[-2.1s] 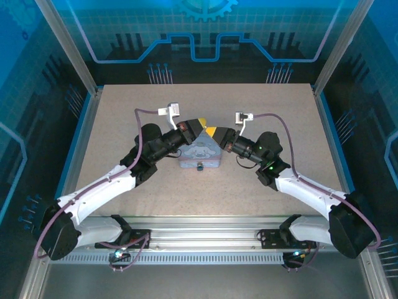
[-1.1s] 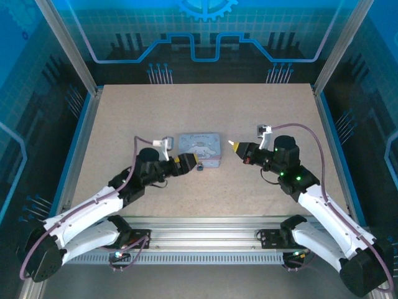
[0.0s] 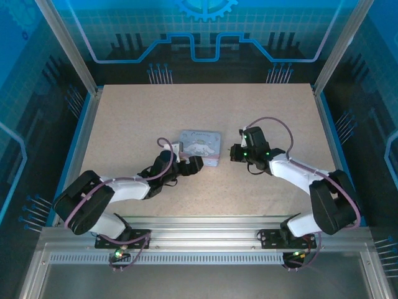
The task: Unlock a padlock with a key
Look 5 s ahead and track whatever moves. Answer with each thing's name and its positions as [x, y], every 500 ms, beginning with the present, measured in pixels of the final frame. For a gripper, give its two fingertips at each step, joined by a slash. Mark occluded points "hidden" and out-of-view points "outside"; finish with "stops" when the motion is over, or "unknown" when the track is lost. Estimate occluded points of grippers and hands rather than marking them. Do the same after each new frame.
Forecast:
light blue cartoon tin box: [200, 148] [200, 147] [200, 147] [199, 146] [198, 143] [198, 142] [198, 142] stops
small blue padlock: hidden hidden [202, 164] [204, 162] [206, 159] [205, 157] [204, 157] [202, 156] [199, 155] stops
small silver key: [231, 150] [226, 144] [225, 143] [223, 142] [223, 141] [223, 142] [222, 142] stops
robot's left gripper: [185, 157]/[200, 156] [190, 160]/[207, 161] [196, 161]/[211, 165] [201, 162]/[212, 165] [204, 158]/[217, 161] [207, 157]/[215, 158] [203, 159]/[209, 159] [203, 156]/[212, 156] [203, 157]/[208, 157] [202, 157]/[205, 157] [202, 157]/[203, 157]
robot's right gripper: [233, 150]/[234, 150] [228, 144]/[228, 144] [227, 142]/[227, 142] [226, 142]/[226, 142] [224, 142]/[225, 142] [224, 142]/[225, 142] [224, 142]/[224, 142] [223, 142]/[223, 142] [222, 143]/[223, 143] [222, 144]/[223, 144] [224, 146]/[224, 146]

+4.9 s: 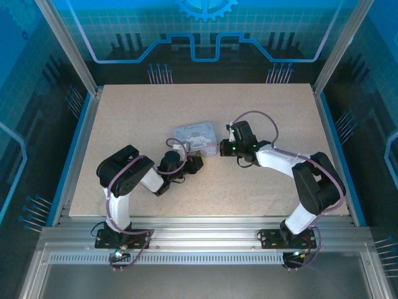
light blue cartoon tin box: [196, 141] [197, 139] [199, 138] [199, 138] [200, 138] [201, 138] [201, 137] [200, 136] [199, 135] [197, 134] [195, 133]
small blue padlock: [198, 154] [199, 149] [201, 144] stops
small silver key: [221, 145] [225, 149] [229, 154] [226, 154] [223, 149] [216, 154] [212, 154] [211, 153] [210, 152] [209, 152] [207, 151]
robot's left gripper: [202, 157]/[203, 157] [202, 156]/[203, 156] [205, 149]/[206, 149] [205, 149]/[206, 149] [206, 149]/[207, 148] [206, 148]/[207, 147] [207, 146]/[208, 145] [207, 146]/[208, 145] [207, 146]/[208, 145] [206, 144]/[207, 144] [204, 144]/[205, 143]
robot's right gripper: [223, 145]/[223, 145] [229, 152]/[229, 152] [230, 154]/[231, 154] [228, 154]/[228, 154] [225, 149]/[225, 149] [216, 157]/[216, 157] [214, 155]/[214, 155] [213, 154]/[213, 154] [213, 154]/[213, 154] [212, 152]/[212, 153] [210, 152]/[210, 152]

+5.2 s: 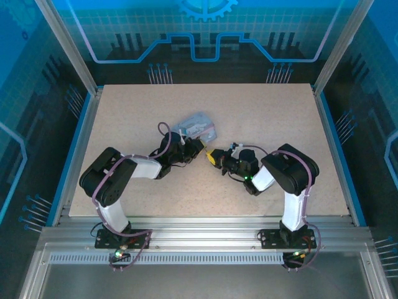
light blue cartoon tin box: [195, 132] [194, 132] [195, 133] [194, 133] [198, 136] [204, 139] stops
small blue padlock: [201, 141] [201, 142] [202, 143] [202, 144] [205, 148] [208, 153] [208, 154] [206, 154] [207, 154] hidden hidden
small silver key: [206, 150] [206, 151] [206, 149] [205, 150] [208, 154] [211, 161] [210, 161] [208, 161] [210, 161] hidden hidden
robot's left gripper: [204, 143]/[205, 143] [203, 144]/[204, 143] [204, 146]/[205, 145] [203, 146]/[204, 145] [207, 150]/[208, 149] [210, 155]/[211, 154] stops
robot's right gripper: [209, 152]/[209, 152] [208, 152]/[208, 152] [207, 152]/[207, 152] [206, 151]/[206, 151] [210, 154]/[211, 157] [221, 157]/[226, 159] [212, 160]/[220, 160] [209, 160]/[218, 159] [210, 165]/[218, 163] [207, 163]/[215, 161] [210, 161]/[210, 161]

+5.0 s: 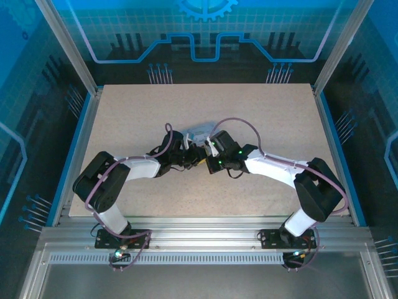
robot's left gripper: [208, 154]/[209, 153] [203, 156]/[209, 152] [193, 158]/[200, 153] [186, 154]/[193, 150] [182, 153]/[190, 148] [181, 151]/[189, 145] [179, 148]/[187, 142] [171, 162]/[180, 156] [169, 167]/[179, 161] [169, 168]/[178, 161] [159, 151]/[169, 143]
robot's right gripper: [210, 161]/[210, 161] [208, 164]/[208, 164] [208, 170]/[208, 170] [211, 169]/[212, 169] [209, 169]/[209, 169] [209, 169]/[209, 168] [208, 166]/[208, 166] [208, 165]/[208, 165] [204, 163]/[204, 163] [198, 158]/[198, 158] [200, 162]/[200, 161]

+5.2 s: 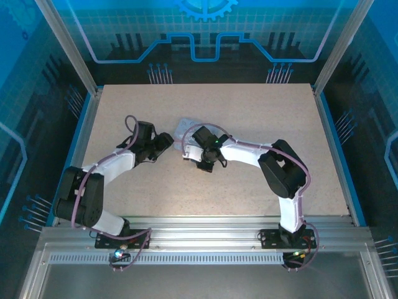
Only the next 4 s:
robot's left gripper: [159, 147]/[169, 139] [163, 150]/[172, 143] [170, 162]/[180, 155] [181, 167]/[192, 162] [189, 168]/[200, 163] [190, 168]/[201, 162] [188, 168]/[200, 162] [164, 156]/[183, 149] [120, 141]/[144, 140]
robot's right gripper: [201, 162]/[201, 162] [202, 165]/[202, 164] [208, 160]/[208, 160] [227, 147]/[228, 147] [241, 150]/[242, 150] [242, 154]/[243, 154] [242, 150]/[249, 148] [242, 149]/[265, 145] [260, 146]/[283, 145]

